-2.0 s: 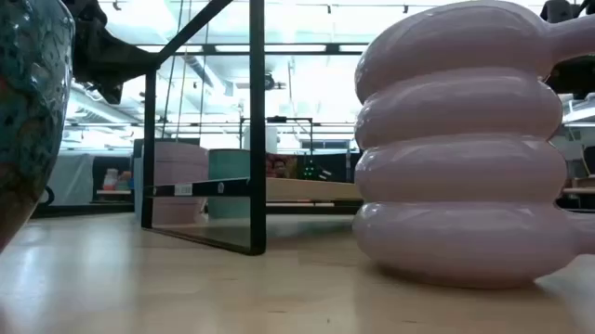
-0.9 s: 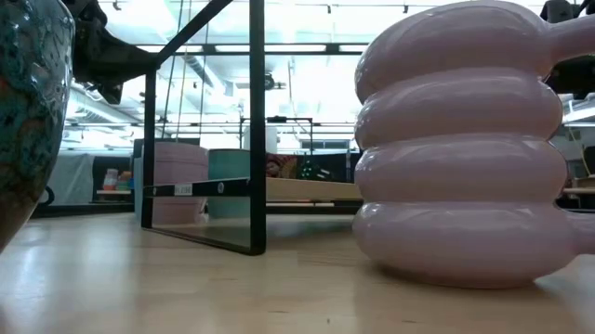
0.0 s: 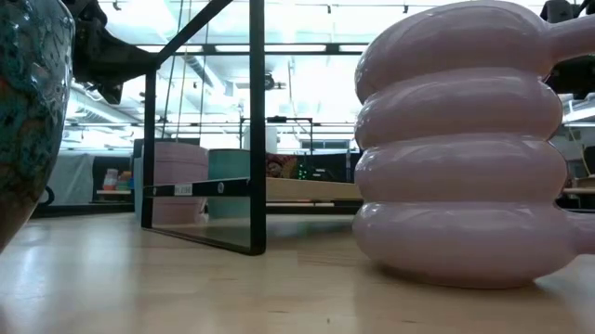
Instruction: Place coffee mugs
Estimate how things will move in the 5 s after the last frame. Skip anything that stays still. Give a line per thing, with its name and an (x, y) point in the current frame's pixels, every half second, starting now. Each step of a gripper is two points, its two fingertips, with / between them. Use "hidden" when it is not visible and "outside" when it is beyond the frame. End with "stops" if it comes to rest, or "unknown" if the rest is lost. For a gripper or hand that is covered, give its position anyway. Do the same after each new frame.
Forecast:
teal green mug: (232, 184) (232, 184) (232, 184) (232, 184) (232, 184) (232, 184) (232, 184) (231, 184) (230, 184) (235, 178) (264, 147)
robot's left gripper: (161, 64)/(160, 61) (162, 42)/(161, 38) (164, 33)/(162, 29) (179, 78)/(181, 75) (211, 100)/(217, 92) (232, 111)/(239, 105) (233, 135)/(232, 137) (227, 142)/(224, 144) (227, 165)/(222, 168) (224, 176)/(224, 176) (258, 144)/(258, 144)
robot's right gripper: (465, 69)/(464, 74) (465, 67)/(464, 72) (468, 43)/(467, 49) (469, 61)/(467, 66) (463, 58)/(461, 62) (451, 71)/(447, 78) (427, 62)/(420, 70) (410, 55)/(401, 62) (410, 58)/(401, 65) (410, 59)/(401, 66) (406, 66)/(399, 72)

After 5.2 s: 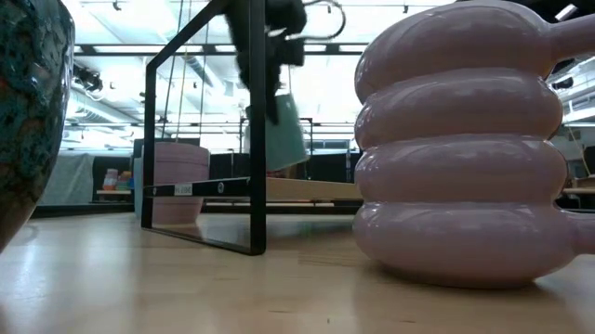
teal green mug: (275, 135) (335, 133) (341, 140) (348, 147) (354, 154) stops
robot's left gripper: (281, 121)/(281, 121) (342, 119)/(342, 118) (363, 131)/(364, 131) (364, 137)/(365, 137) (363, 138)/(364, 138) (365, 136)/(367, 135) (369, 132)/(371, 133) (371, 131)/(373, 132) (378, 114)/(381, 114) (353, 88)/(356, 85) (291, 82)/(295, 79)
robot's right gripper: (404, 72)/(398, 77) (418, 54)/(414, 59) (430, 53)/(425, 58) stops

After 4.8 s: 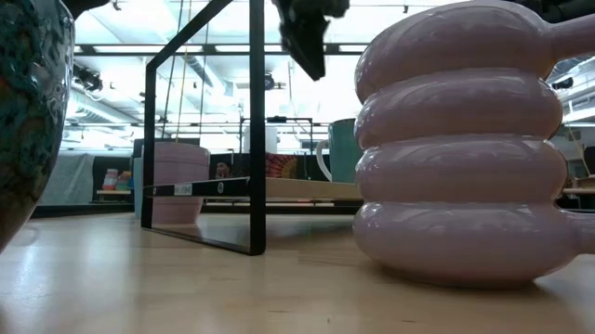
robot's left gripper: (317, 79)/(322, 76) (263, 104)/(266, 104) (227, 114)/(232, 114) (198, 128)/(207, 127) (185, 147)/(194, 148) (187, 154)/(197, 154) (178, 173)/(188, 174) (182, 174)/(190, 174) (187, 173)/(191, 174) (194, 171)/(195, 171) (247, 119)/(248, 119)
robot's right gripper: (432, 52)/(426, 58) (433, 52)/(426, 58) (431, 43)/(424, 49) (423, 51)/(416, 54) (419, 53)/(413, 56) stops

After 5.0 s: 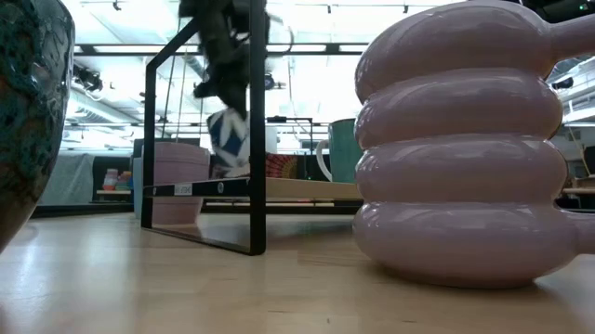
blue and white floral mug: (233, 142) (283, 127) (301, 142) (309, 150) (316, 150) (319, 150) (326, 151) stops
robot's left gripper: (247, 119)/(248, 119) (297, 102)/(297, 101) (319, 117)/(320, 116) (323, 126)/(324, 126) (330, 124)/(331, 124) (332, 123)/(334, 123) (338, 122)/(345, 118) (338, 117)/(345, 113) (335, 107)/(344, 100) (324, 99)/(323, 96) (311, 109)/(302, 108)

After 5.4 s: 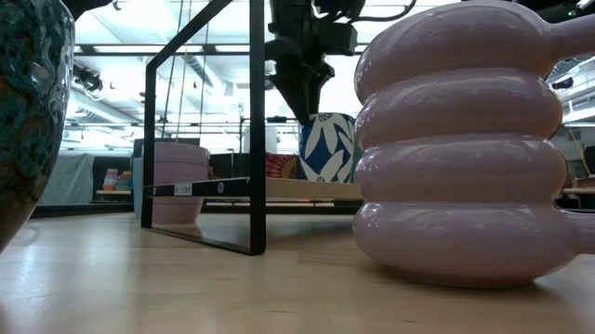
robot's left gripper: (314, 125)/(306, 124) (315, 124)/(311, 123) (318, 121)/(317, 120) (320, 121)/(321, 119) (319, 121)/(321, 119) (323, 118)/(325, 115) (329, 114)/(331, 110) (334, 115)/(336, 111) (333, 114)/(337, 109) (333, 104)/(338, 95) (338, 81)/(342, 71)
robot's right gripper: (412, 54)/(408, 55) (412, 53)/(408, 55) (411, 53)/(408, 54) (411, 53)/(408, 54) (410, 49)/(407, 51) (405, 27)/(403, 32) (403, 34)/(401, 41) (405, 49)/(402, 52) stops

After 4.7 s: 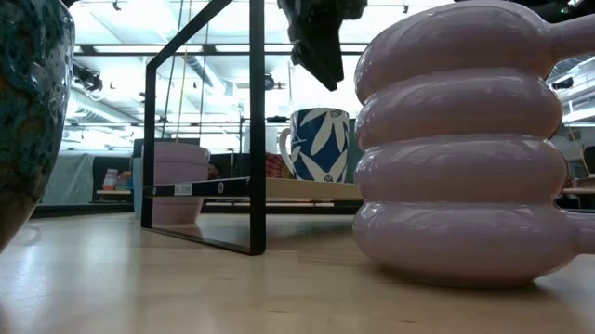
light blue mug: (158, 189) (158, 189) (158, 189) (158, 189) (158, 189) (158, 189) (158, 189) (158, 189) (159, 186) (173, 166) (208, 131)
robot's left gripper: (335, 88)/(340, 79) (329, 75)/(333, 64) (288, 68)/(290, 60) (235, 86)/(244, 80) (178, 144)/(188, 146) (173, 154)/(182, 155) (171, 160)/(179, 162) (158, 172)/(161, 174) (163, 178)/(163, 178) (188, 155)/(188, 155) (230, 99)/(230, 99)

